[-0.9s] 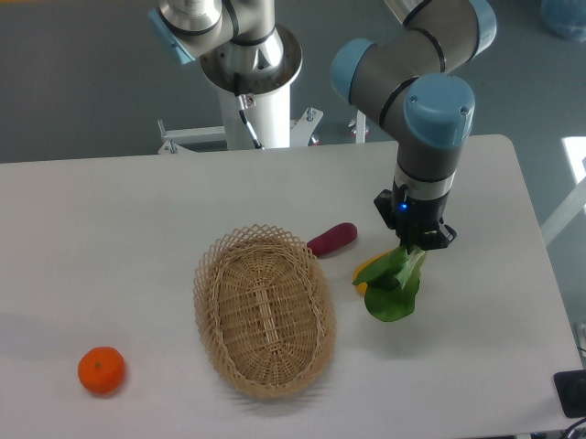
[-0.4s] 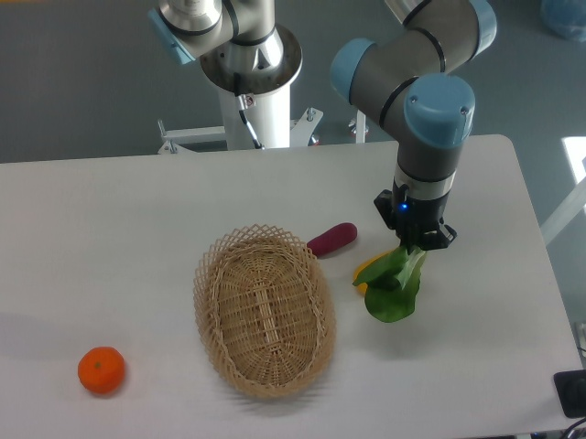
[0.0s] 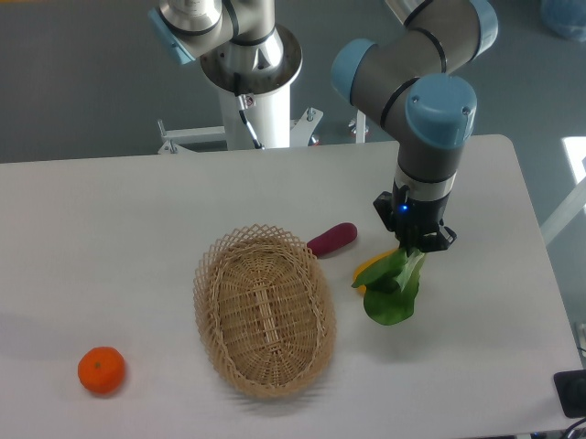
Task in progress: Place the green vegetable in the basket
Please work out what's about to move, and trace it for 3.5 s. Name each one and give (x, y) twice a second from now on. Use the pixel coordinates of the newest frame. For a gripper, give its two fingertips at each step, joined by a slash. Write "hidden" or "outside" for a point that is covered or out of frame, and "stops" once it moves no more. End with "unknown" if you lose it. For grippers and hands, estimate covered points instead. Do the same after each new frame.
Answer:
green bok choy: (392, 284) (376, 288) (318, 306) (279, 310) (258, 312) stops
black robot gripper: (402, 250)/(420, 257) (388, 253)/(407, 262) (331, 273)/(349, 282) (292, 275)/(311, 285) (285, 272)/(310, 288) (316, 266)/(355, 290) (347, 260)/(399, 292) (383, 245)/(433, 280)

